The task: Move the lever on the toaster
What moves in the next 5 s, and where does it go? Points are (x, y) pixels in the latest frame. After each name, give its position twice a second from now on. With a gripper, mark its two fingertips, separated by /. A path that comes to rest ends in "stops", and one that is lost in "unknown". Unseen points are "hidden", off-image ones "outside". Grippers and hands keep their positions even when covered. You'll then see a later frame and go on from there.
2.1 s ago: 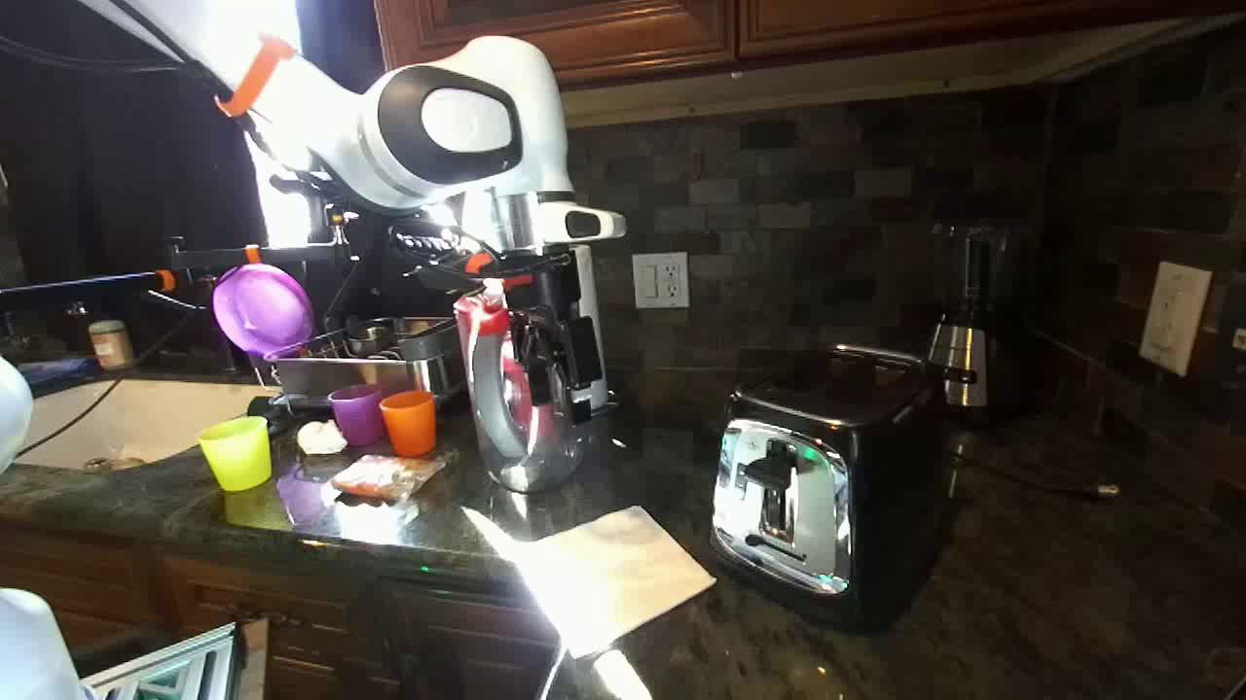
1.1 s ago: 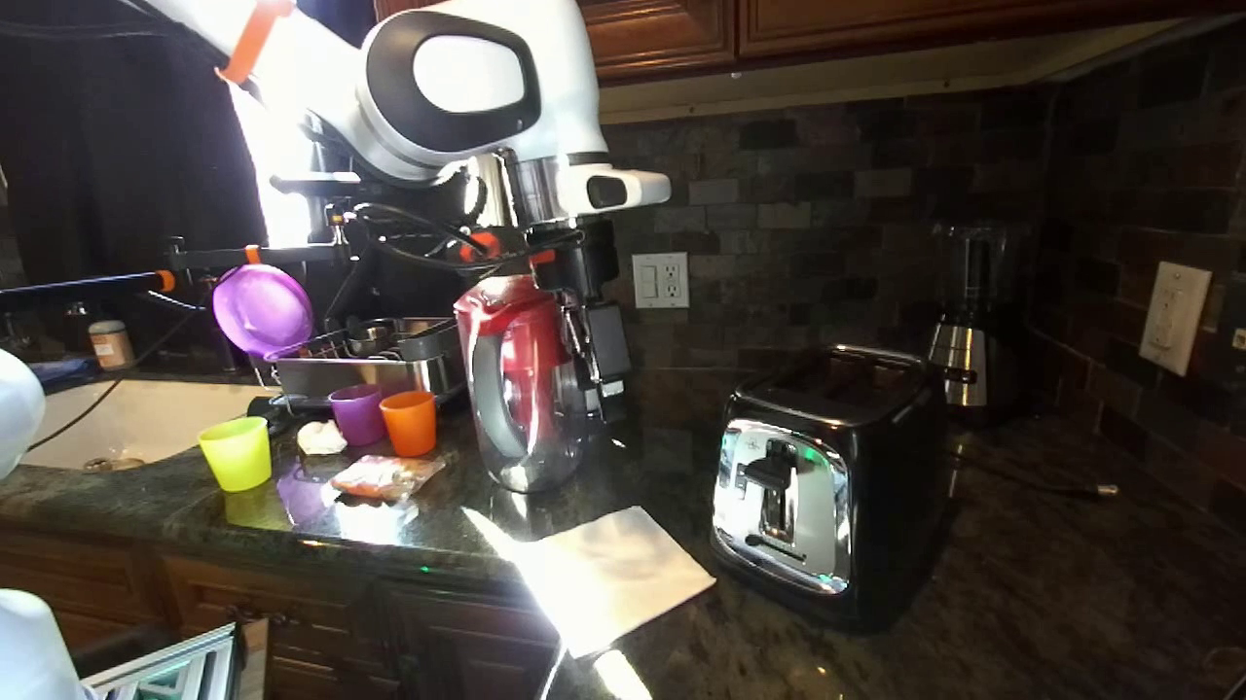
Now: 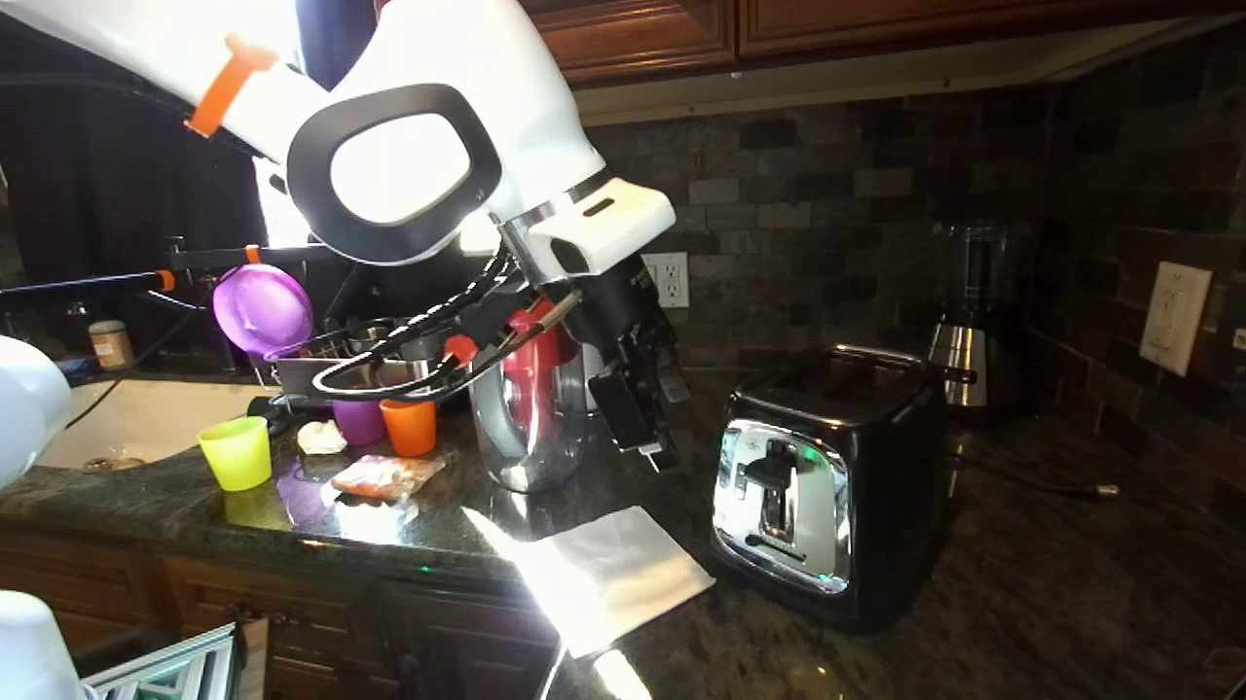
gripper: (672, 465)/(681, 401) (700, 487)/(717, 412) (706, 516)/(732, 431) (706, 530)/(727, 437) (713, 554)/(734, 453) (696, 574)/(724, 469) (691, 575)/(726, 470) (685, 548)/(719, 449) (699, 535)/(735, 436) (714, 532)/(750, 432) (732, 516)/(755, 451)

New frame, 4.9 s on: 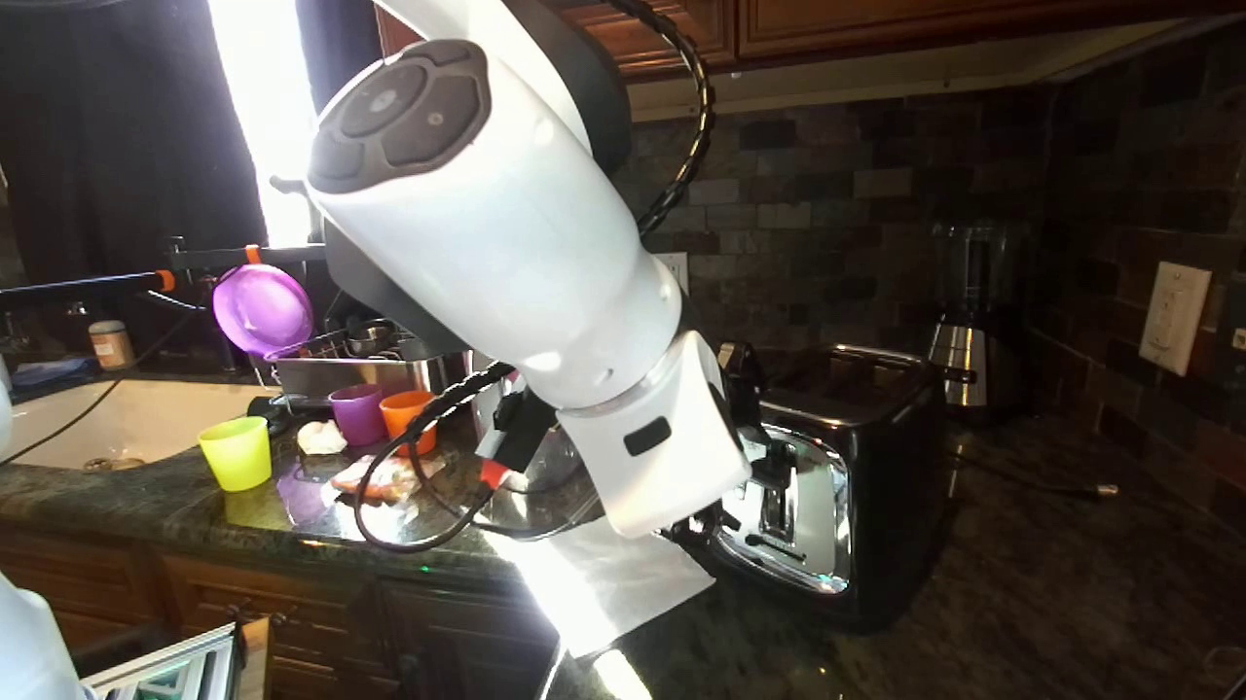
gripper: (726, 522)/(755, 442) (734, 518)/(755, 458) (736, 519)/(758, 455) (751, 504)/(767, 452) (760, 494)/(769, 468) (760, 494)/(769, 468) (760, 497)/(768, 471) (761, 533)/(771, 507) (774, 551)/(784, 525) stops

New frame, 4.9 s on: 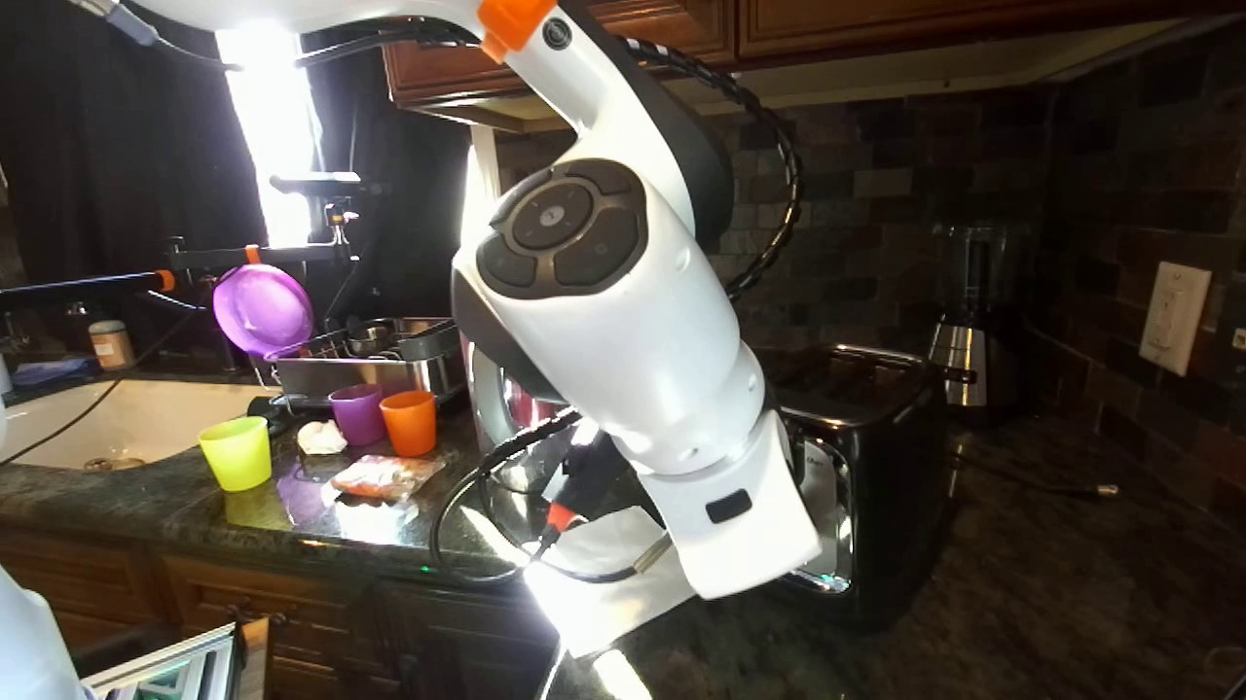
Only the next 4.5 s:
gripper: (774, 551)/(785, 525) (774, 547)/(784, 520) (774, 521)/(783, 494) (772, 493)/(779, 466) (758, 492)/(771, 440) (735, 534)/(759, 437) (715, 540)/(729, 448) (746, 572)/(746, 479) (672, 496)/(675, 423) (637, 472)/(637, 410)

